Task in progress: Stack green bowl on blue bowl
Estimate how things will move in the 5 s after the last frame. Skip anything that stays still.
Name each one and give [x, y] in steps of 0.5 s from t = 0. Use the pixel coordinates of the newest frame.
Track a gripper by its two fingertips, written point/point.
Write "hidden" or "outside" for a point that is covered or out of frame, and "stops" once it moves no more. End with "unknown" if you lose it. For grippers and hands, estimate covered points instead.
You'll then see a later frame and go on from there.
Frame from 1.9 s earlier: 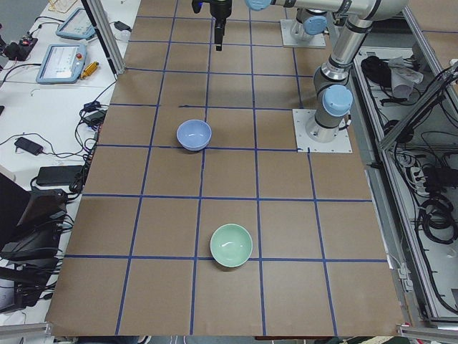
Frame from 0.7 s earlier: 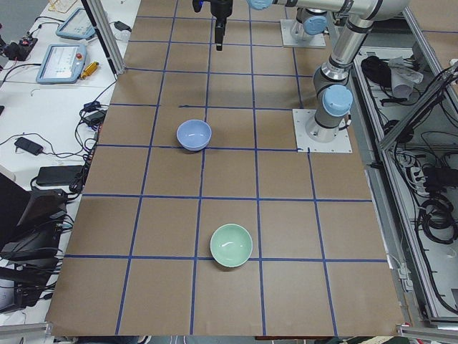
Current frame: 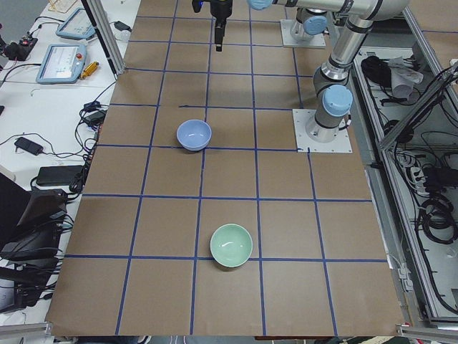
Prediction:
robot's left gripper: [219, 52]/[222, 38] [215, 64]/[219, 49] [214, 86]/[221, 70] [224, 122]/[235, 104] [241, 173]/[257, 157] [254, 211]/[273, 197] [251, 232]/[272, 222] [247, 245]/[268, 234] [246, 245]/[267, 236] [245, 246]/[267, 238] [244, 245]/[262, 239]

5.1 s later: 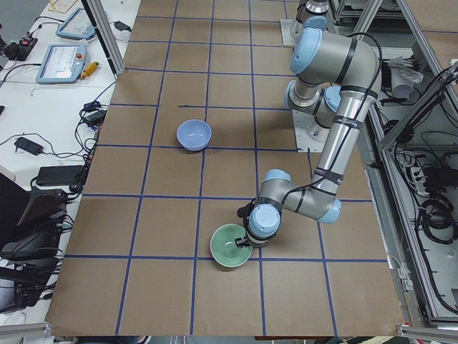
green bowl: [231, 245] [232, 246] [233, 247] [233, 247] [233, 247] [221, 226] [199, 190] [178, 153] [181, 138] [189, 127] [197, 118]
robot's left gripper: [245, 245]/[260, 240] [249, 244]/[254, 243] [251, 243]/[252, 243] [251, 243]/[252, 243] [251, 243]/[252, 243] [248, 240]/[249, 240] [231, 215]/[232, 215] [199, 158]/[201, 158] [192, 121]/[194, 121] [208, 113]/[209, 113] [215, 116]/[216, 116]

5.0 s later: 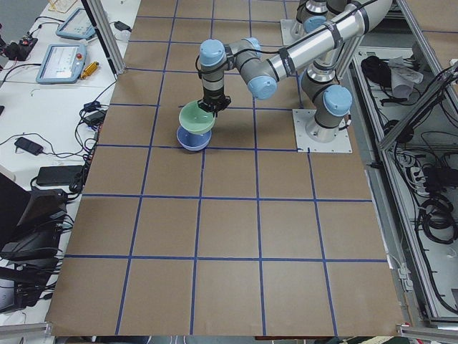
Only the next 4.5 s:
green bowl: [197, 118] [197, 120] [198, 123] [196, 128] stops
robot's left gripper: [214, 116]/[216, 116] [213, 120]/[215, 120] [215, 122]/[216, 122] [213, 125]/[217, 124] [203, 123]/[220, 121] [199, 111]/[220, 105] [203, 89]/[220, 78] [207, 76]/[217, 62] [213, 67]/[216, 53] [216, 63]/[216, 49]

